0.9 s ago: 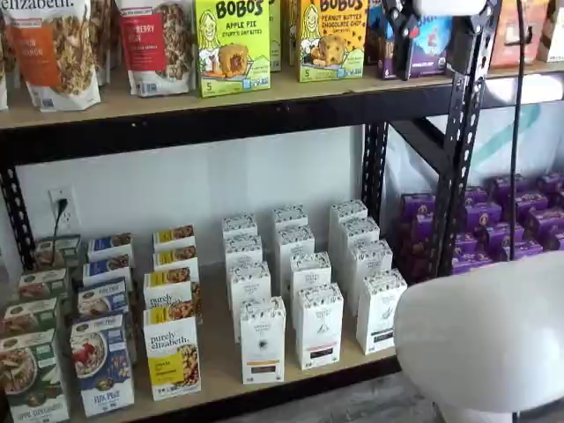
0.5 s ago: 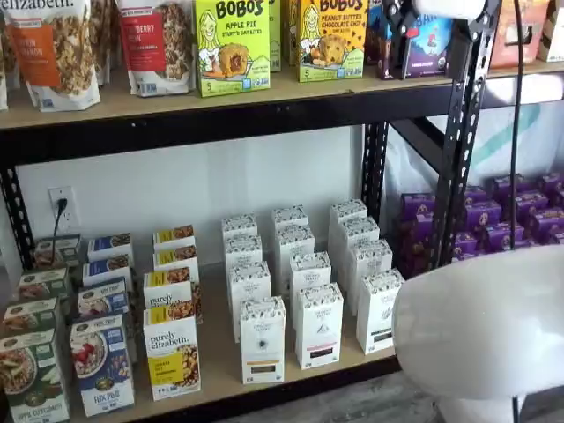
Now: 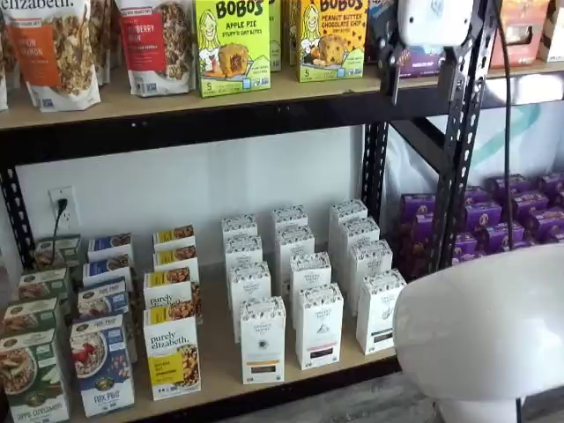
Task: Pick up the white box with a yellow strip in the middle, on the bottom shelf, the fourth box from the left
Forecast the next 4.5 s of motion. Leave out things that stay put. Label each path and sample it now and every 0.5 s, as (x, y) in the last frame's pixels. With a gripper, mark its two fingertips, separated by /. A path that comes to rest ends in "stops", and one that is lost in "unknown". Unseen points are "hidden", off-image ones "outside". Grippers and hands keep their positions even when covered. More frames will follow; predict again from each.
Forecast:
gripper: (389, 98)/(441, 97) (377, 141)/(425, 137) (363, 172)/(409, 167) (342, 206)/(385, 200) (325, 233)/(367, 225) (314, 242)/(353, 233) (309, 259)/(346, 250) (297, 283)/(333, 275) (282, 295)/(316, 288) (271, 297)/(304, 290)

